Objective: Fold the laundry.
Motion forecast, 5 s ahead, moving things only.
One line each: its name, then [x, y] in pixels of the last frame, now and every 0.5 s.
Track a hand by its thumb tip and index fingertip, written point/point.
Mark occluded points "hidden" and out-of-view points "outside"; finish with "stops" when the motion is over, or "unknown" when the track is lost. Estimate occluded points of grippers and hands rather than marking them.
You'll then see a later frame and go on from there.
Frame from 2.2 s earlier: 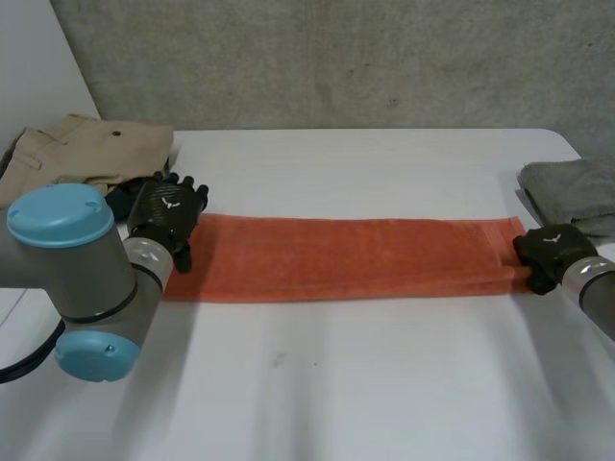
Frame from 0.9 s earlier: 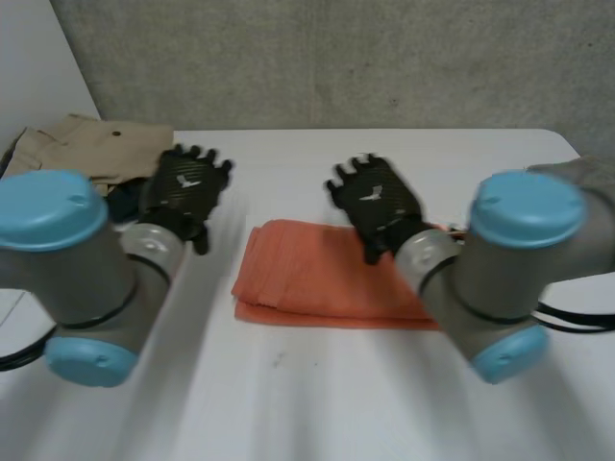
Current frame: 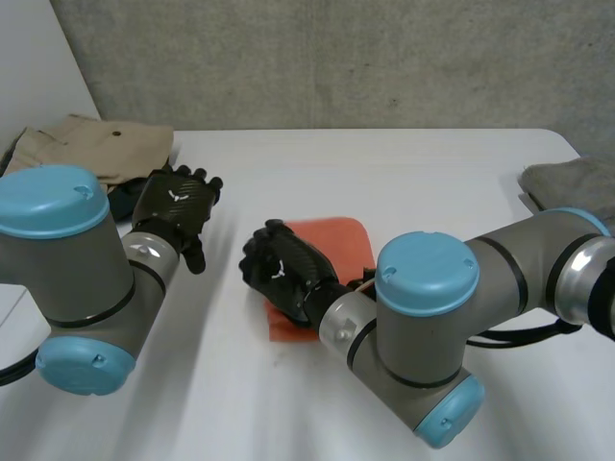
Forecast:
orange towel: [320, 279] [321, 280] [321, 280] [321, 280] [321, 280] [304, 245] [370, 227] [479, 176] [515, 178] [551, 179] [580, 181]
left robot hand: [196, 269]/[217, 181] [254, 288]/[270, 209] [274, 266]/[304, 185] [278, 243]/[324, 156] [287, 237]/[344, 145] [286, 250]/[343, 160] [284, 249]/[340, 158] [283, 249]/[335, 157] [275, 231]/[321, 135] [267, 213]/[307, 113] [225, 197]/[256, 100]
right robot hand: [272, 300]/[245, 266] [333, 301]/[310, 241] [377, 289]/[350, 212] [373, 302]/[340, 220] [345, 336]/[310, 255] [330, 274]/[305, 224] [417, 237]/[393, 190] [513, 160]/[494, 115] [529, 136]/[519, 75] [545, 111]/[545, 34] [528, 134]/[528, 45]

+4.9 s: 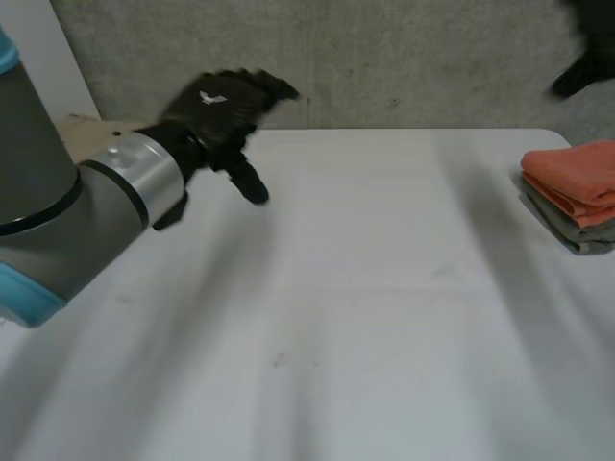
khaki shorts: [85, 163] [93, 167] [203, 219] [269, 255] [269, 268] [303, 254] [387, 264] [384, 264] [378, 263] [372, 262] [359, 246]
left robot hand: [260, 199]/[295, 95] [110, 193]/[127, 122] [248, 259]/[279, 165] [285, 273]/[317, 171] [168, 208]/[181, 119] [176, 231]/[190, 148] [248, 312]/[281, 228] [283, 268]/[308, 210] [293, 255]/[315, 207] [298, 242]/[322, 194] [255, 210]/[280, 161]
right robot hand: [557, 91]/[565, 2] [423, 286]/[399, 199] [447, 279]/[428, 193] [423, 295]/[394, 212] [326, 343]/[268, 268] [381, 242]/[363, 184] [506, 280]/[487, 200] [492, 288]/[462, 211] [480, 277]/[447, 221] [488, 275]/[446, 216] [505, 245]/[461, 184]

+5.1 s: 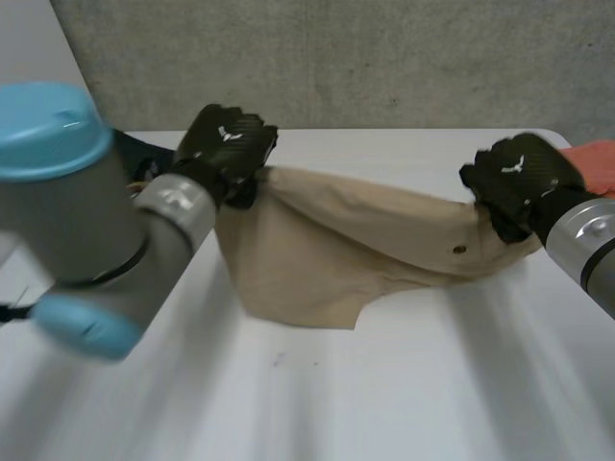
khaki shorts: [356, 242] [340, 217] [325, 192] [318, 256] [342, 278] [345, 263] [344, 259] [399, 271] [380, 267] [363, 281] [361, 286]
left robot hand: [244, 203]/[269, 154] [238, 214]/[260, 163] [232, 226]/[252, 173] [169, 378]/[214, 316] [241, 260]/[264, 219] [287, 196]/[307, 154] [271, 221]/[297, 147] [255, 223]/[283, 137] [226, 212]/[252, 115] [293, 196]/[328, 96] [319, 312]/[345, 236]
right robot hand: [508, 237]/[465, 177] [466, 225]/[430, 171] [424, 214]/[394, 166] [457, 299]/[416, 249] [477, 294]/[440, 246] [474, 246]/[448, 182] [469, 308]/[448, 252] [556, 298]/[529, 247] [377, 255]/[339, 216] [406, 244]/[382, 151] [407, 302]/[387, 236]

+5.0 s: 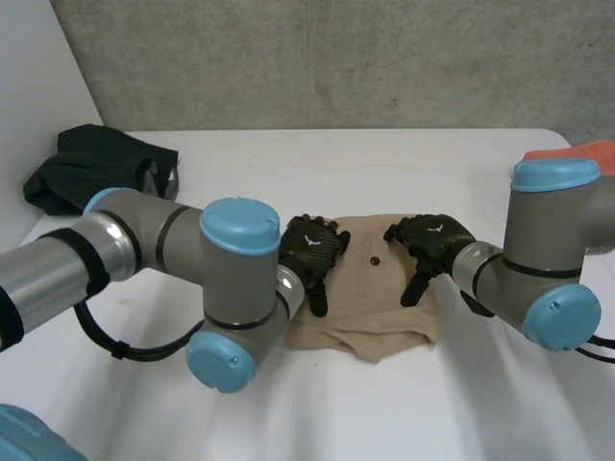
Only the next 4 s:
khaki shorts: [361, 286] [361, 286] [355, 273] [349, 260] [405, 209] [535, 105] [581, 153] [581, 166] [581, 171]
left robot hand: [319, 312]/[345, 236] [313, 230]/[360, 134] [310, 240]/[363, 142] [306, 250]/[366, 150] [305, 256]/[366, 155] [305, 255]/[367, 154] [304, 257]/[364, 155] [302, 244]/[361, 138] [185, 175]/[222, 87]
right robot hand: [407, 302]/[387, 236] [436, 274]/[406, 187] [408, 276]/[380, 205] [379, 278]/[353, 222] [439, 218]/[420, 168] [567, 100]/[546, 47] outside outside [461, 200]/[435, 103]

